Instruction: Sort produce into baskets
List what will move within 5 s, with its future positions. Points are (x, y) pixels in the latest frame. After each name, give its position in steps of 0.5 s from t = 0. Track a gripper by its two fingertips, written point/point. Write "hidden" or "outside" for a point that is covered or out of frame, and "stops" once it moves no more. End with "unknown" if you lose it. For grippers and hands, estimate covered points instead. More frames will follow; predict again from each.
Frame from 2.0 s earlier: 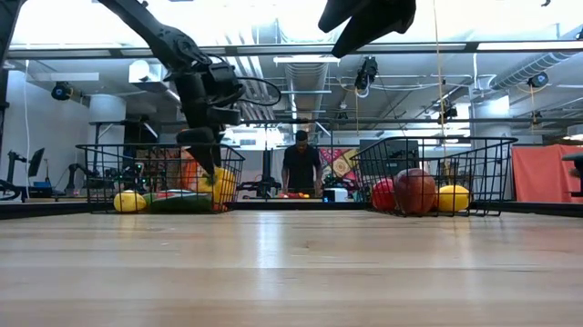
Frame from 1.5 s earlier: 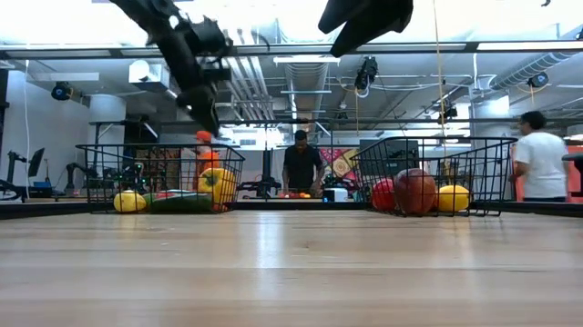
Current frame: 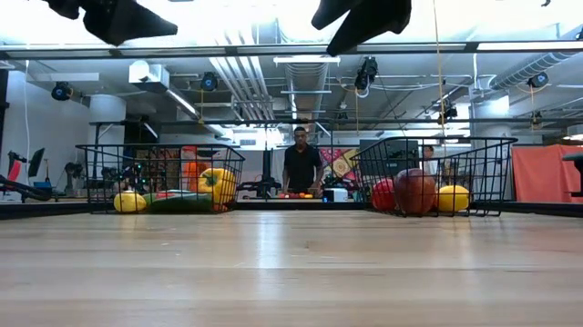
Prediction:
purple eggplant: hidden hidden hidden hidden hidden hidden hidden hidden (400, 66) (271, 13) (226, 7)
robot's left gripper: (175, 28)/outside (199, 2)/outside (214, 27)/(213, 14) outside outside outside outside (234, 10)/outside outside outside outside
robot's right gripper: (317, 29)/(330, 54) (321, 37)/(330, 60) (488, 2)/(478, 60) outside outside outside outside outside outside/(333, 6) outside outside

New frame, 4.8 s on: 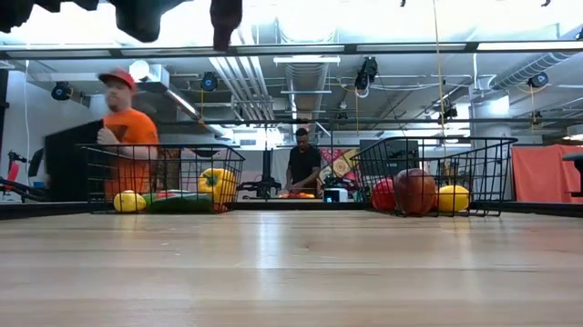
purple eggplant: (226, 7) hidden hidden hidden hidden (201, 12) (183, 61) (167, 106) (172, 125) (188, 129) (188, 137)
robot's left gripper: outside outside outside outside (221, 12)/(222, 3) (183, 59)/(186, 57) (153, 96)/(154, 96) (146, 122)/(146, 124) (150, 128)/(146, 131) (170, 138)/(167, 139) (171, 146)/(168, 147)
robot's right gripper: outside outside outside outside outside outside/(301, 13) outside/(301, 17) stops

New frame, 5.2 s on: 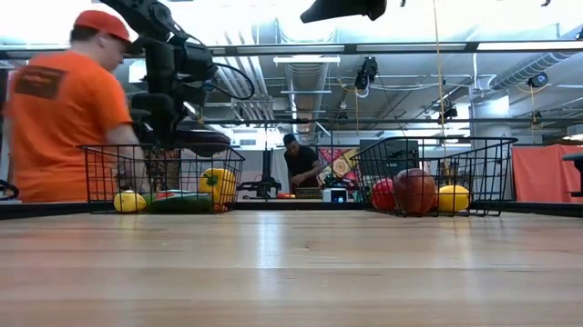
purple eggplant: (189, 140) (182, 142) (177, 149) (173, 168) (168, 186) (167, 195) stops
robot's left gripper: (170, 149)/(168, 149) (161, 151)/(159, 151) (154, 158)/(152, 157) (152, 160)/(150, 160) (162, 138)/(163, 138) (185, 43)/(183, 30) outside (204, 9)/(201, 4) (191, 45)/(189, 42) (169, 40)/(168, 39) (136, 11)/(136, 11)
robot's right gripper: outside/(301, 20) outside/(301, 20) outside/(301, 20) outside/(300, 20) outside/(300, 22) outside/(279, 10) outside outside outside/(390, 3) outside/(447, 16) (487, 15)/(460, 35)

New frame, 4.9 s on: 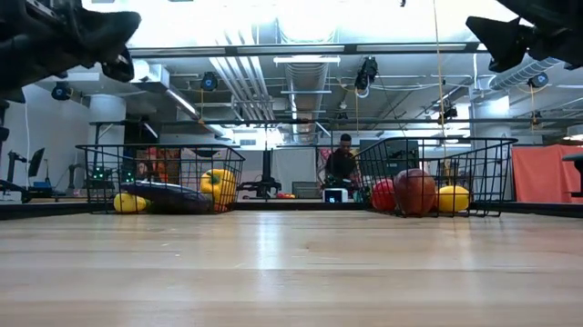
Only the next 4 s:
robot's left gripper: (141, 20)/(141, 20) (134, 29)/(134, 29) (160, 106)/(160, 106) (161, 112)/(161, 112) stops
robot's right gripper: (488, 8)/(462, 29) (496, 24)/(464, 42) (490, 70)/(459, 77) stops

